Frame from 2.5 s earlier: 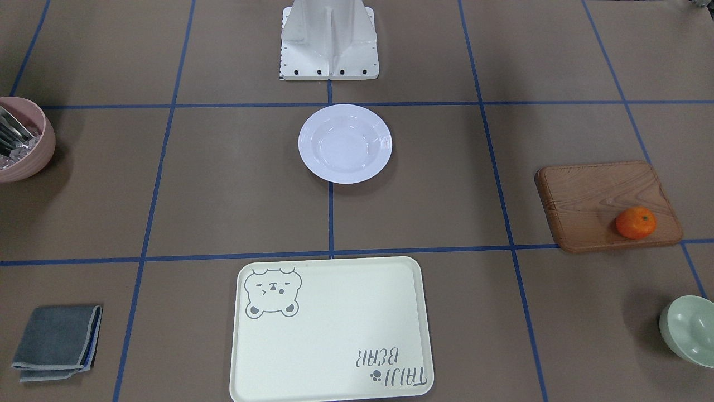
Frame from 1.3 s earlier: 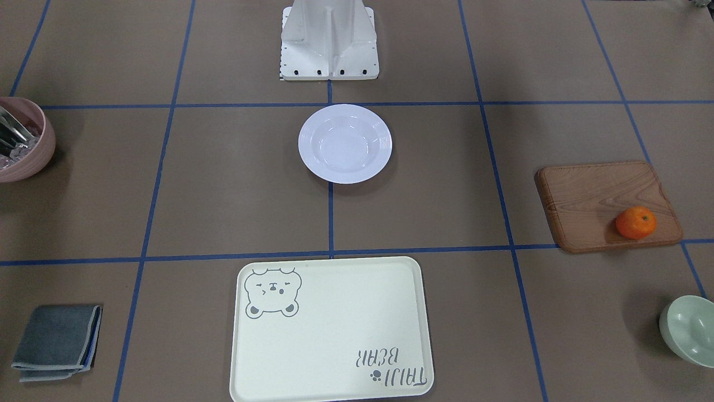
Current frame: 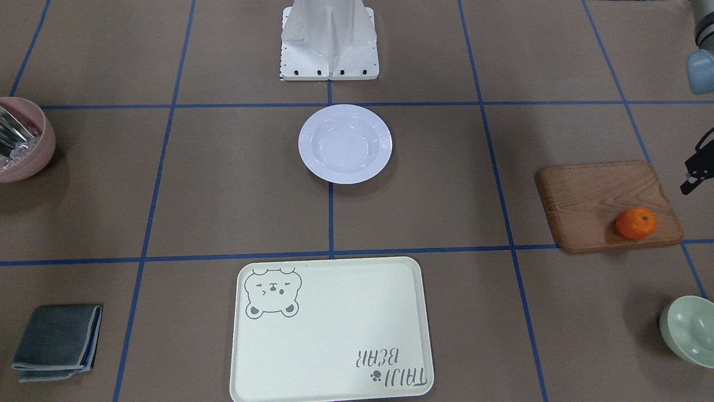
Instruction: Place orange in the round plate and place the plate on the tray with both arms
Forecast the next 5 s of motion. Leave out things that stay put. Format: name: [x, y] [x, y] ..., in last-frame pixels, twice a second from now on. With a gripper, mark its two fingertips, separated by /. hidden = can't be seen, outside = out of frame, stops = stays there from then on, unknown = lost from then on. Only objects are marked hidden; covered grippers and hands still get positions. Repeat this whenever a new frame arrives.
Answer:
orange: [636, 223] [636, 223] [636, 223] [632, 218] [628, 213] [618, 203] [521, 181] [451, 165] [407, 155] [362, 145] [339, 139]
robot's left gripper: outside/[685, 194] [690, 226]/[647, 216] [666, 228]/[626, 217] [660, 229]/[619, 219] [649, 229]/[615, 220] [630, 212]/[599, 202] [548, 185]/[517, 179] [429, 160]/[398, 159] [368, 143]/[339, 144] [357, 145]/[329, 147] [359, 141]/[323, 142]
robot's right gripper: outside outside outside outside outside outside [4, 161]/outside [46, 170]/outside [74, 176]/[24, 181] stops

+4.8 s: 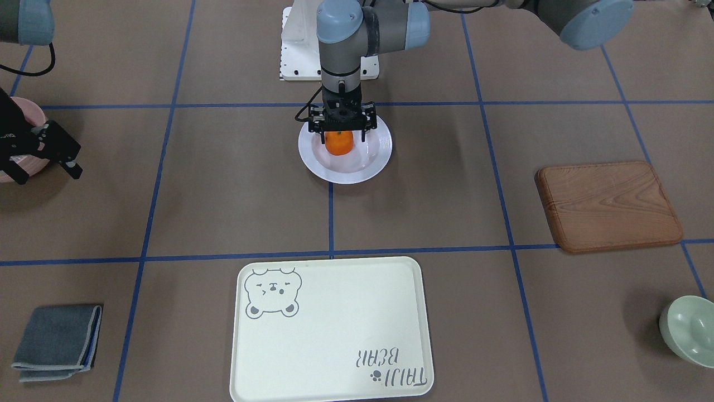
robot's left gripper: [361, 142]/[324, 144] [366, 137]/[327, 138] [459, 159]/[413, 155] [653, 187]/[596, 177] outside outside outside outside outside stops
robot's right gripper: [78, 176]/[28, 181] [82, 176]/[31, 182] [123, 171]/[77, 173] [184, 147]/[145, 146] [234, 134]/[200, 130] [273, 124]/[244, 120] [298, 125]/[273, 126] [312, 124]/[291, 128] [311, 131]/[289, 134] [311, 135]/[291, 137] [314, 135]/[298, 136]

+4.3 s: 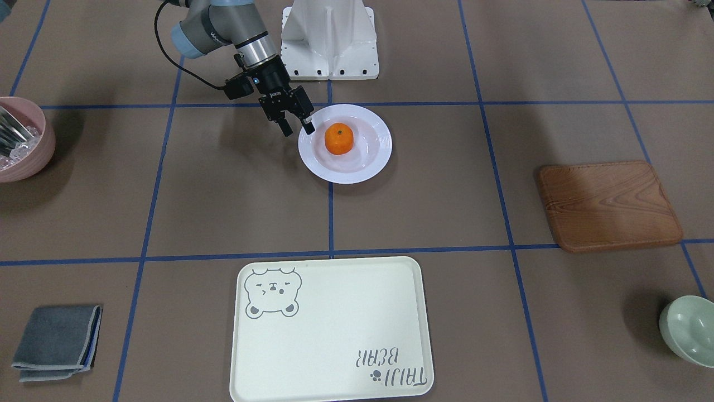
orange: [339, 138] [340, 139] [341, 139] [346, 148] [355, 165] [365, 182] [364, 218] [352, 271] [348, 294] [344, 317] [340, 335]
white round plate: [345, 143] [346, 143] [346, 144] [348, 150] [351, 162] [354, 174] [350, 206] [339, 257] [338, 281] [337, 306] [336, 325]
robot's left gripper: outside outside outside outside outside outside outside outside outside/[697, 145] stops
robot's right gripper: [311, 133]/[291, 136] [313, 135]/[294, 137] [312, 138]/[307, 138] [312, 137]/[308, 138] [312, 134]/[311, 135] [314, 141]/[313, 142] [310, 184]/[309, 185] [292, 235]/[291, 234] [302, 280]/[301, 280] [304, 294]/[300, 291] [291, 257]/[255, 248]

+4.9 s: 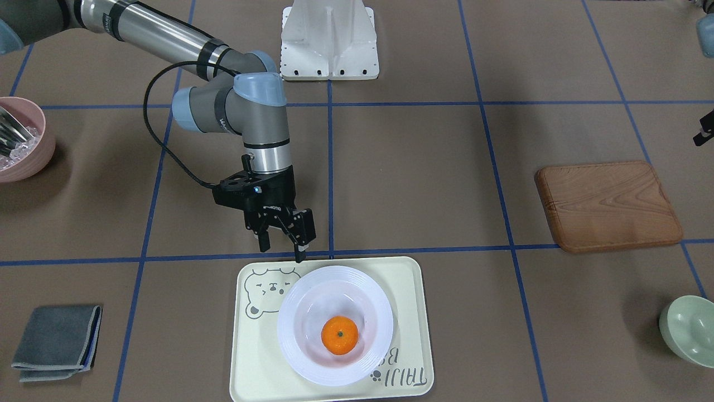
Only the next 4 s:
robot's left gripper: outside/[697, 143] outside/[697, 143] outside/[697, 143] outside/[697, 143] outside/[697, 142] outside/[696, 139] outside/[695, 137] outside/[694, 137] outside/[704, 125]
robot's right gripper: [299, 263]/[270, 254] [210, 238]/[158, 231] [22, 203]/outside outside outside outside outside stops

